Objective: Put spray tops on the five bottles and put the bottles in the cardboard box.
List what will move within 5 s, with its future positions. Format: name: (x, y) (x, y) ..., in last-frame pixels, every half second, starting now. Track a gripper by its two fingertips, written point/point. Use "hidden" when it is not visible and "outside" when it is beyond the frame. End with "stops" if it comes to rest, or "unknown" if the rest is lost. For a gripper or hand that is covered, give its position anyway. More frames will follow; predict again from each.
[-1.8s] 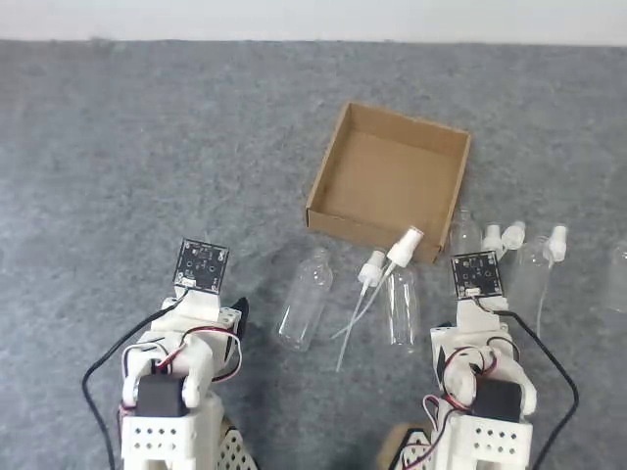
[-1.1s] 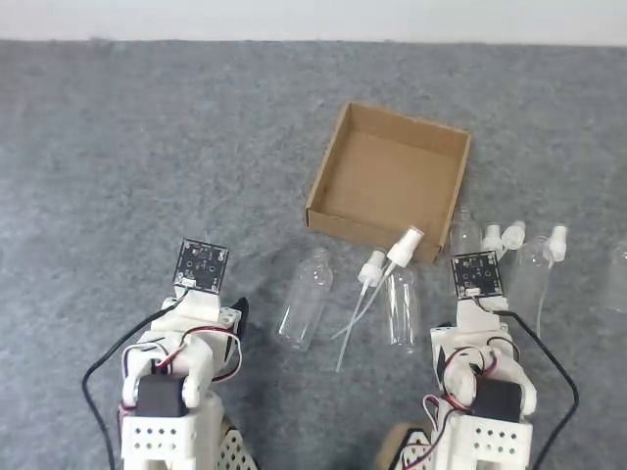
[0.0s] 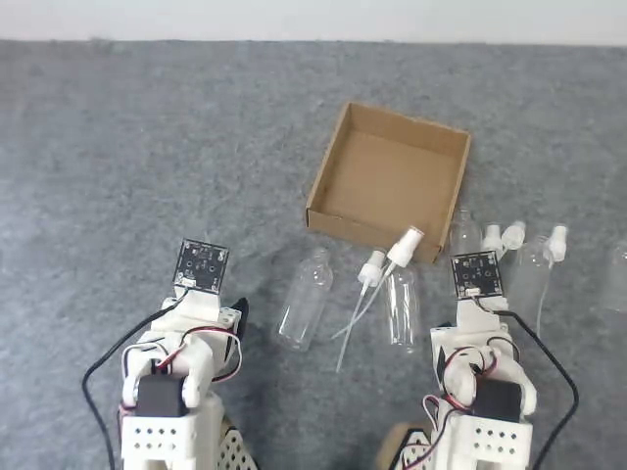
right gripper: (446, 325)/(457, 325) (446, 325)/(457, 325) (446, 325)/(457, 325) (446, 325)/(457, 325) (446, 325)/(457, 325) (445, 318)/(456, 317) (444, 305)/(455, 304) (471, 279)/(484, 278) (591, 235)/(605, 239) (606, 251)/(625, 261) (602, 255)/(625, 266)

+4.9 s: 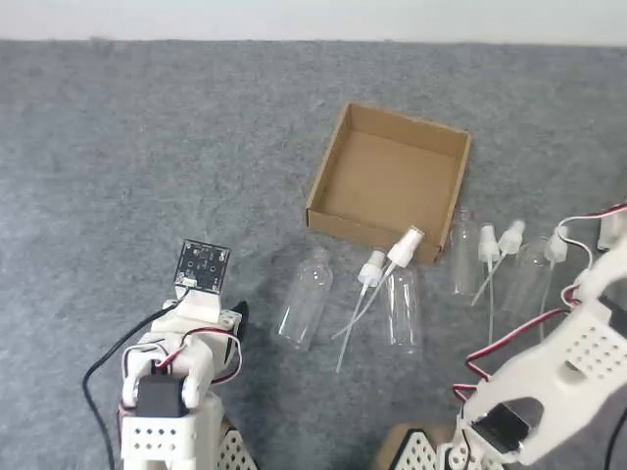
white spray top with tube: (551, 269) (551, 269) (551, 269) (551, 269) (551, 269) hidden hidden hidden (509, 157) (407, 189) (278, 229)
left gripper: (231, 305)/(243, 304) (231, 305)/(243, 304) (231, 305)/(243, 304) (232, 304)/(244, 304) (232, 304)/(244, 304) (232, 304)/(244, 304) (232, 304)/(244, 304) (232, 304)/(244, 304) (232, 304)/(244, 304) (218, 302)/(229, 301) (200, 301)/(211, 298)
right gripper: (602, 255)/(625, 266) (600, 255)/(623, 266) (576, 266)/(603, 279) (598, 264)/(621, 276) (573, 215)/(600, 227) (543, 221)/(569, 233) (548, 233)/(568, 240) (529, 188)/(548, 193) (505, 129)/(525, 133) (389, 154)/(408, 152) (251, 201)/(268, 191)

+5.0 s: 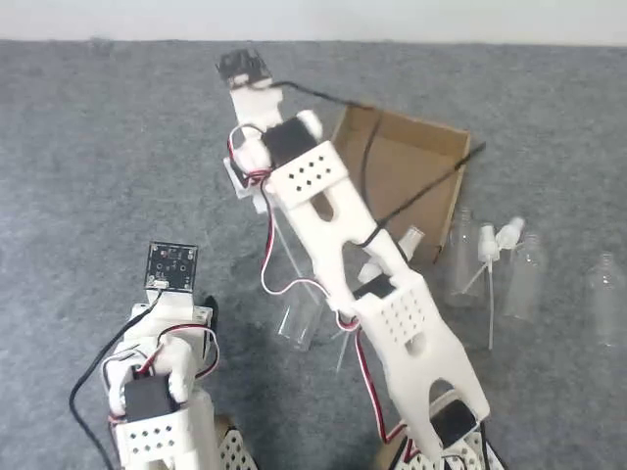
white spray top with tube: (278, 229) (289, 249) (262, 258) stops
white spray top with tube: (497, 250) (497, 250) (497, 250) (497, 250) (497, 250) (497, 250) (498, 252) (502, 266) (503, 268) (500, 267) (498, 247)
right gripper: (251, 201)/(268, 191) (266, 227)/(285, 218) (255, 192)/(282, 180) (391, 156)/(421, 151) (501, 188)/(531, 191) (494, 199)/(523, 205) (488, 213)/(516, 220) (500, 228)/(524, 237) (503, 231)/(524, 239) (499, 231)/(518, 237) (499, 210)/(516, 214)

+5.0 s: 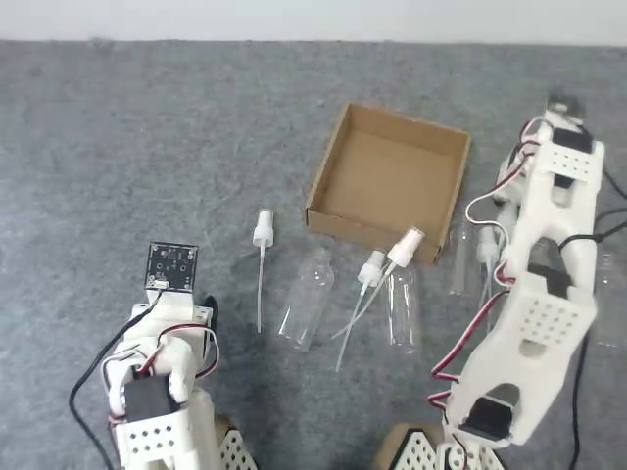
white spray top with tube: (498, 247) (480, 176) (335, 222) (284, 235) (268, 250) (284, 253) stops
right gripper: (499, 210)/(516, 214) (474, 135)/(495, 138) (308, 179)/(330, 169) (267, 199)/(287, 195) (255, 220)/(278, 217) (277, 213)/(313, 208) (329, 165)/(360, 156) (423, 138)/(455, 134) (458, 189)/(486, 190) (492, 241)/(517, 246) (494, 241)/(517, 246)

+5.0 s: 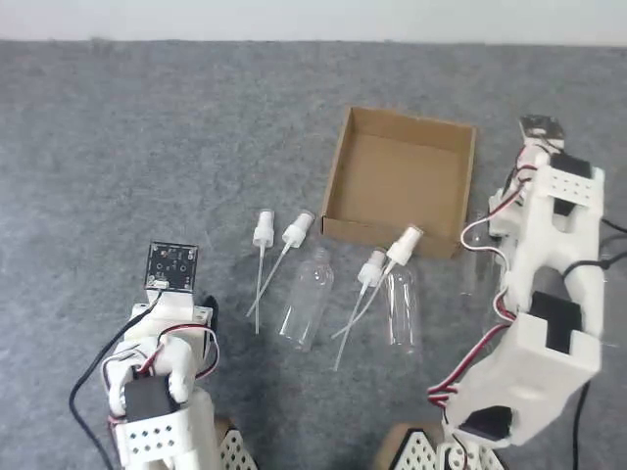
white spray top with tube: (262, 258) (262, 258) (262, 258) (262, 258) (262, 258) (262, 258) (262, 258) (256, 258) (250, 258) stops
white spray top with tube: hidden (496, 277) (498, 265) (483, 210) (424, 193) (343, 221) (263, 249) (265, 252) (268, 256) stops
right gripper: (494, 241)/(517, 246) (488, 243)/(510, 249) (491, 230)/(510, 235) (472, 172)/(492, 175) (413, 155)/(433, 157) (335, 185)/(354, 187) (257, 214)/(275, 216) (275, 201)/(297, 198) (294, 188)/(319, 180) (363, 196)/(390, 187) (446, 213)/(474, 206)

